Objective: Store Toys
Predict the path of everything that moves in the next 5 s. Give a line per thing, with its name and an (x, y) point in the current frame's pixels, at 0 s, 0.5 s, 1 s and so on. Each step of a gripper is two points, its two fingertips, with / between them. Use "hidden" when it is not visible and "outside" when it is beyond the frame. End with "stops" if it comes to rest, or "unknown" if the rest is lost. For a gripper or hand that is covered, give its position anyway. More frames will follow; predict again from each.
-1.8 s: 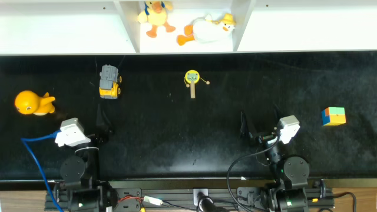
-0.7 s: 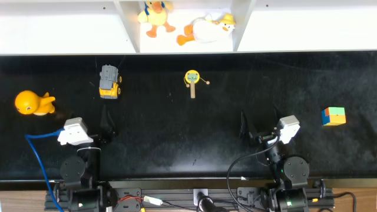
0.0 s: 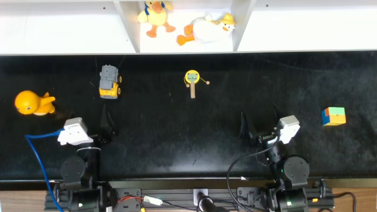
orange dinosaur toy: (35, 103) (35, 103) (35, 103) (35, 103) (35, 103) (35, 103) (35, 103) (34, 103) (32, 102) (29, 95) (28, 68)
robot's left gripper: (74, 113)/(104, 107) (83, 110)/(112, 108) (37, 115)/(73, 100) (1, 113)/(33, 91) outside/(25, 99) outside/(31, 102) (1, 106)/(33, 101) (12, 108)/(39, 104) (17, 109)/(35, 106) (18, 104)/(26, 102) (8, 62)/(15, 61)

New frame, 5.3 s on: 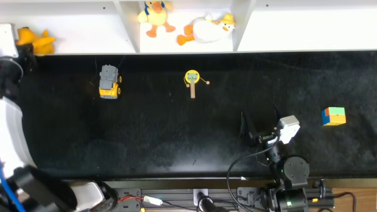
orange dinosaur toy: (33, 41) (25, 32) (28, 32) stops
robot's left gripper: (23, 46)/(29, 46) (16, 38)/(24, 37) (18, 37)/(28, 35) (18, 35)/(29, 33) (15, 35)/(42, 30) (15, 38)/(46, 33) (20, 65)/(52, 57) (69, 78)/(99, 77) (90, 88)/(118, 90) (94, 88)/(121, 89) (102, 87)/(119, 88)

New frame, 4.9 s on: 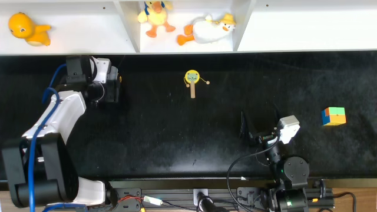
grey and yellow toy truck: (110, 82) (108, 81) (99, 71) (92, 51) (89, 30) (91, 28) (92, 28) stops
robot's left gripper: (101, 88)/(120, 89) (102, 87)/(118, 87) (92, 82)/(111, 82) (83, 51)/(102, 52) (82, 29)/(101, 30) (85, 33)/(103, 33) (85, 34)/(104, 34) (84, 34)/(106, 34) (82, 36)/(110, 36) (71, 46)/(103, 45) (68, 84)/(103, 82)

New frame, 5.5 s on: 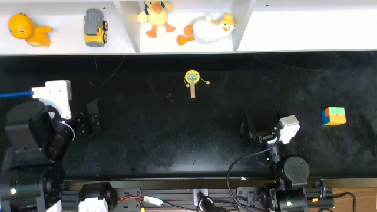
robot's left gripper: (59, 104)/(96, 101) (59, 107)/(97, 103) (53, 117)/(87, 107) (58, 116)/(89, 106) (55, 115)/(86, 104) (60, 118)/(90, 107) stops

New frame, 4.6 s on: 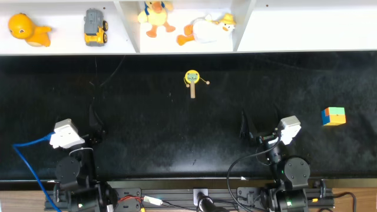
yellow rattle drum with wooden handle: (193, 82) (193, 82) (193, 82) (193, 82) (193, 82) (193, 82) (193, 82) (193, 82) (190, 82) (200, 90) (265, 91)
robot's right gripper: (243, 110)/(273, 103) (239, 112)/(267, 104) (221, 93)/(248, 82) (175, 97)/(201, 84) (175, 101)/(202, 94) (183, 101)/(208, 95) (187, 96)/(202, 93) (189, 95)/(199, 93) (191, 95)/(194, 94) (204, 107)/(207, 106) (262, 106)/(266, 107)

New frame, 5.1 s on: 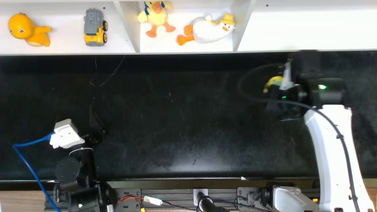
yellow rattle drum with wooden handle: (277, 91) (278, 66) (278, 40) (276, 27) (272, 24) (269, 25) (269, 27) stops
robot's right gripper: (274, 104)/(278, 105) (282, 72)/(286, 72) (274, 53)/(278, 53) (271, 43)/(275, 42) (268, 39)/(272, 38) (255, 41)/(278, 37) (267, 52)/(297, 54) (323, 79)/(345, 104) (328, 92)/(343, 120) (329, 105)/(343, 133) (336, 108)/(349, 135)

